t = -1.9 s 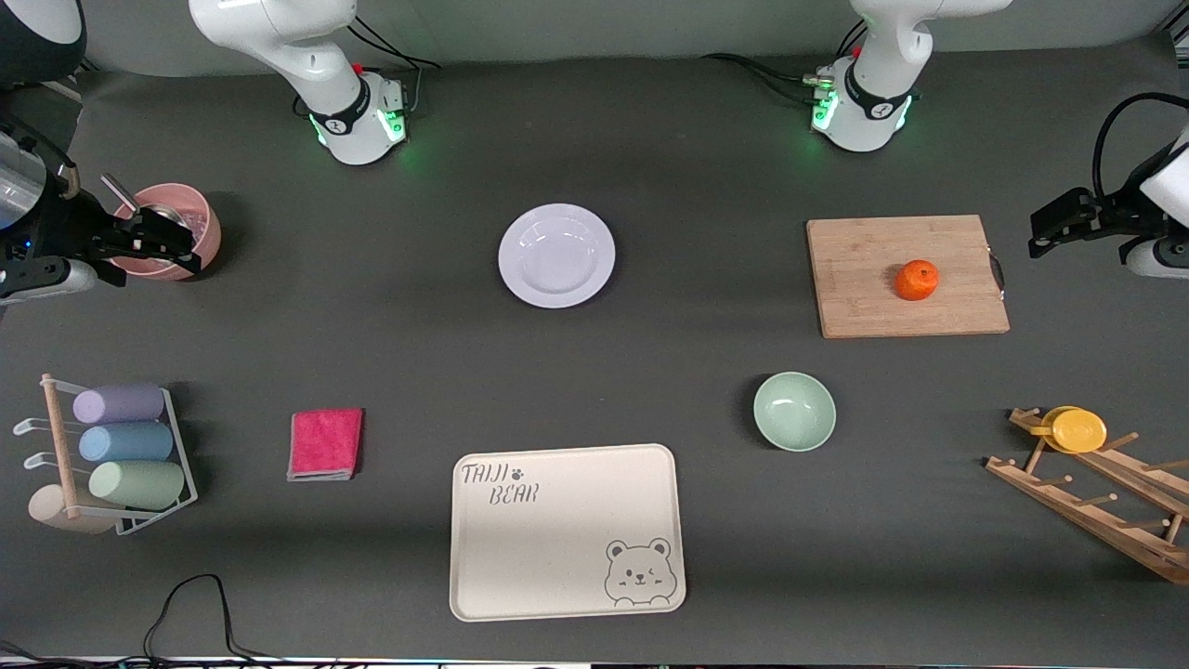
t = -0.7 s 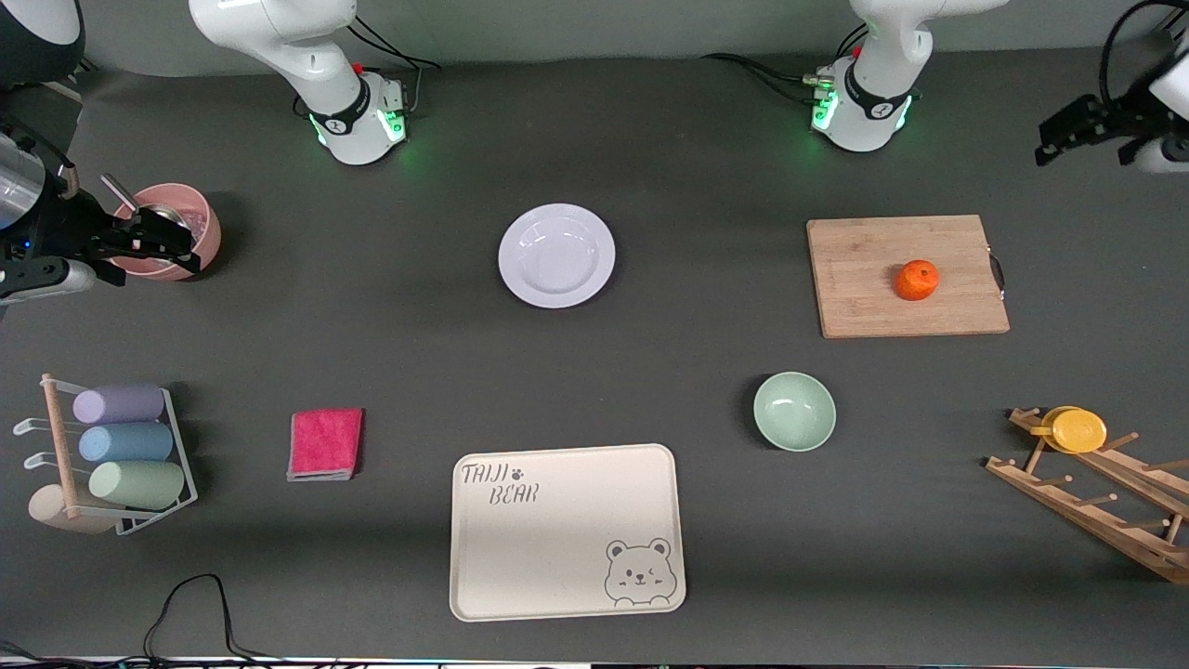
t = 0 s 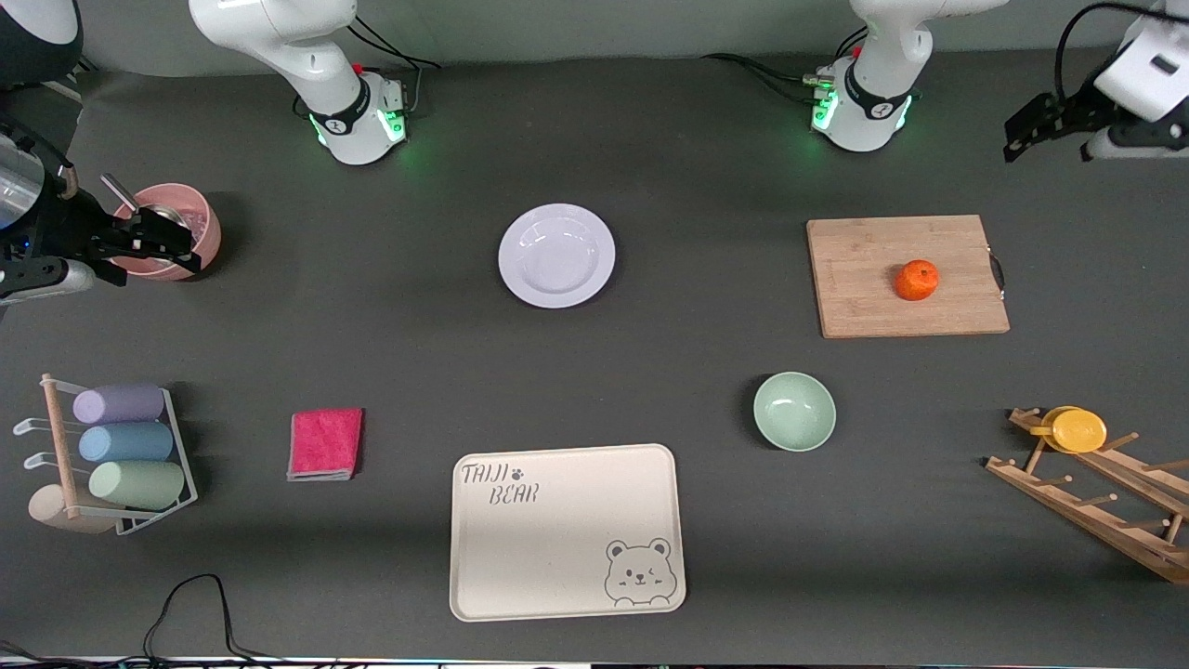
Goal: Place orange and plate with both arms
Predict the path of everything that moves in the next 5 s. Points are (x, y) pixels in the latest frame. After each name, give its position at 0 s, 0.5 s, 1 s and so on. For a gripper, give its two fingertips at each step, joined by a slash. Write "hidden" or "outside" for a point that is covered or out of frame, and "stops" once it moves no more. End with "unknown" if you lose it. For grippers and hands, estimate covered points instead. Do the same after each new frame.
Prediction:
orange: (916, 281) (916, 281) (916, 281) (916, 281) (920, 282) (924, 284) (990, 255) (903, 224) (761, 206) (621, 193) (555, 199)
robot's left gripper: (1008, 159)/(1079, 158) (951, 246)/(1010, 246) (918, 278)/(970, 278) (897, 287)/(945, 288) (893, 289)/(936, 289) (901, 291)/(934, 291) (967, 266)/(1008, 265) (914, 234)/(961, 230) (685, 198)/(727, 190) (557, 167)/(596, 160) (529, 231)/(561, 223)
robot's right gripper: (128, 279)/(197, 267) (135, 275)/(200, 263) (146, 274)/(208, 261) (156, 276)/(217, 263) (159, 278)/(219, 264) (220, 306)/(269, 289) (276, 366)/(316, 356) (306, 380)/(339, 373) (323, 374)/(347, 368) (325, 373)/(346, 367) (334, 367)/(353, 359)

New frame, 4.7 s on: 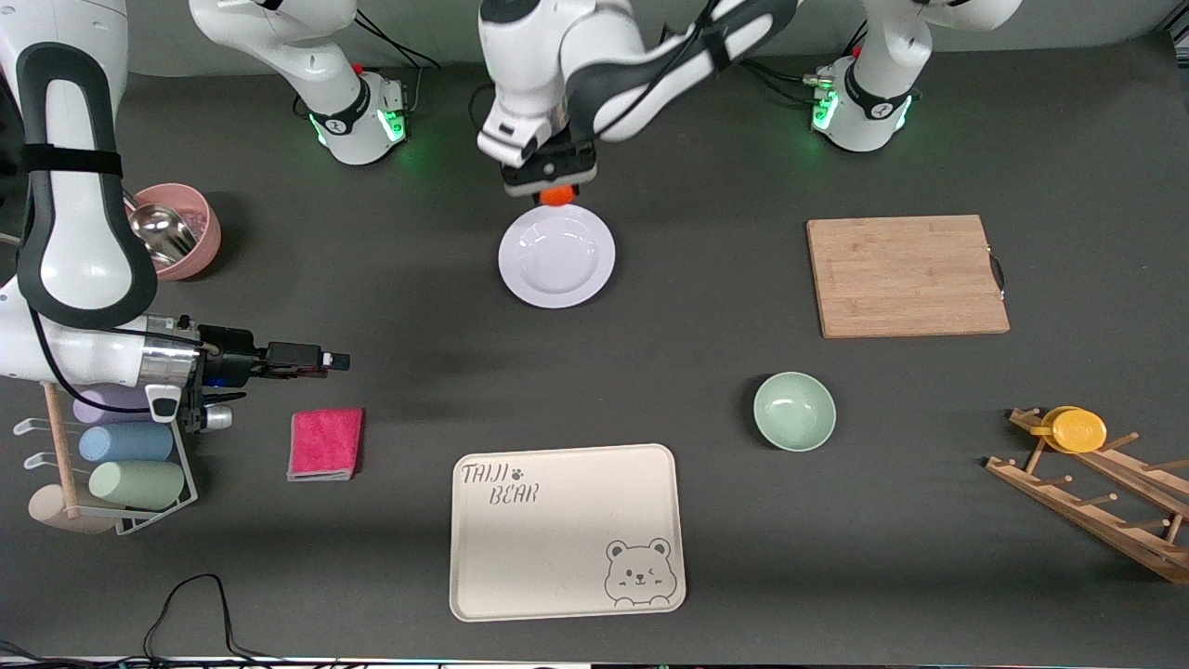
orange: (556, 188) (554, 209) (553, 231) (552, 243) (552, 243) (552, 243) (552, 243) (552, 243) (552, 243) (553, 243) (563, 238)
robot's left gripper: (536, 197)/(572, 190) (529, 239)/(561, 232) (538, 254)/(568, 247) (534, 257)/(573, 248) (532, 235)/(582, 222) (653, 204)/(720, 188) (861, 250)/(935, 232) (968, 278)/(1042, 260) (1039, 277)/(1120, 266) (1056, 267)/(1141, 263) (1048, 265)/(1134, 266)
robot's right gripper: (328, 371)/(349, 364) (345, 360)/(358, 350) (358, 356)/(361, 349) (386, 335)/(386, 321) (399, 308)/(398, 288) (433, 281)/(434, 256) (461, 280)/(464, 254) (490, 276)/(494, 250) (509, 272)/(513, 245) (521, 268)/(525, 245) (528, 261)/(529, 256)

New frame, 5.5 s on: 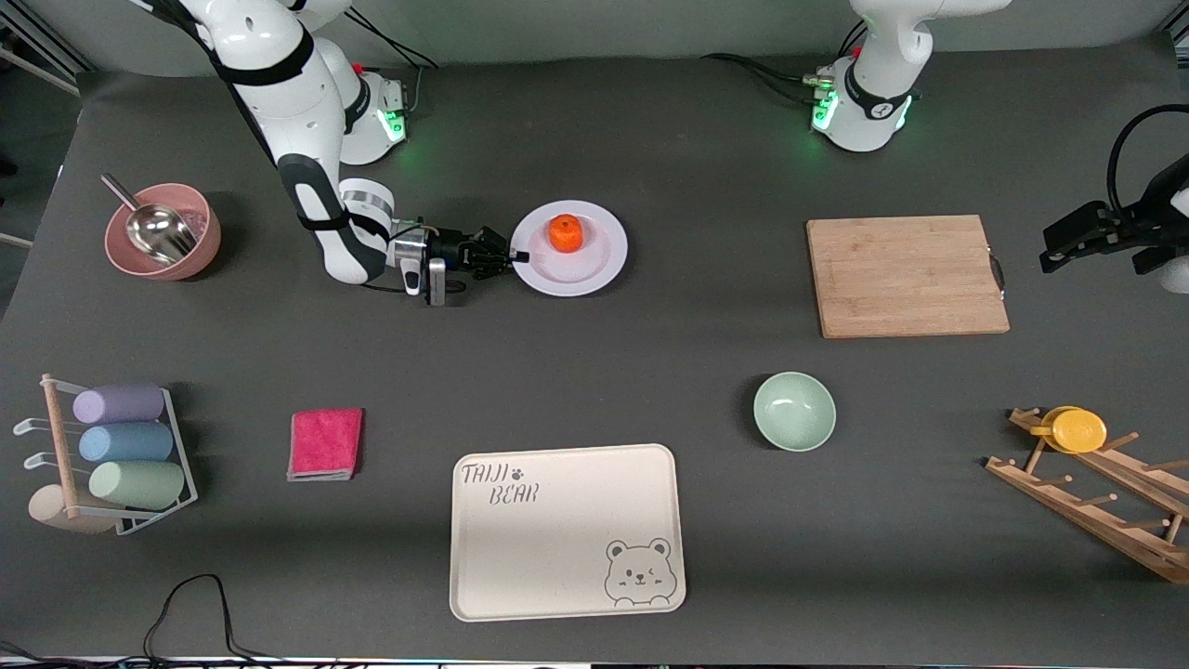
orange: (565, 232) (565, 234) (557, 236) (540, 257) (530, 322) (533, 412) (544, 484) (547, 504) (559, 510) stops
pale lilac plate: (568, 247) (568, 251) (561, 255) (543, 279) (533, 346) (534, 436) (544, 506) (547, 526) (558, 531) stops
robot's left gripper: (1048, 265)/(1134, 266) (1046, 264)/(1133, 266) (1044, 265)/(1130, 267) (1038, 277)/(1123, 279) (1040, 284)/(1125, 286) stops
robot's right gripper: (529, 260)/(529, 258) (529, 262)/(529, 261) (518, 268)/(518, 267) (492, 288)/(492, 287) (465, 352)/(465, 351) (487, 457)/(487, 456) (489, 510)/(489, 510) (493, 527)/(493, 527) (511, 531)/(511, 531) stops

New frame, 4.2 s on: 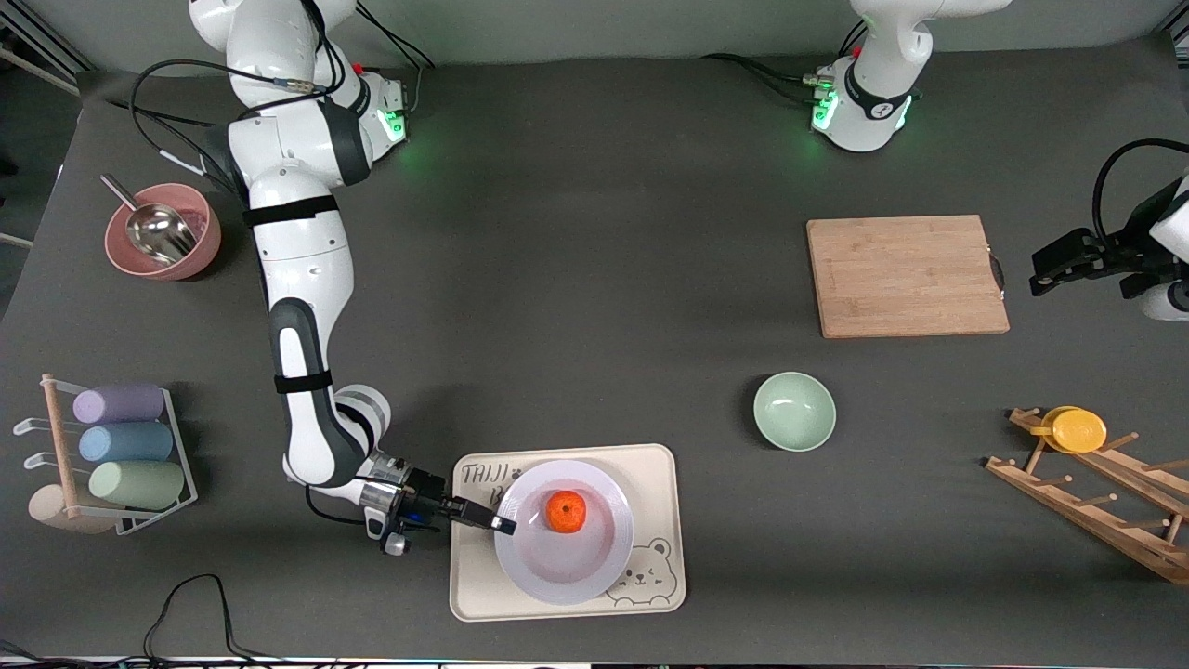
robot's right gripper: (514, 530)/(515, 530) (515, 530)/(516, 529) (515, 531)/(517, 530) (506, 537)/(509, 532) (490, 545)/(495, 537) (466, 540)/(477, 529) (430, 518)/(450, 509) (355, 482)/(396, 472) (266, 403)/(319, 389) (215, 332)/(272, 323) (193, 318)/(252, 312)

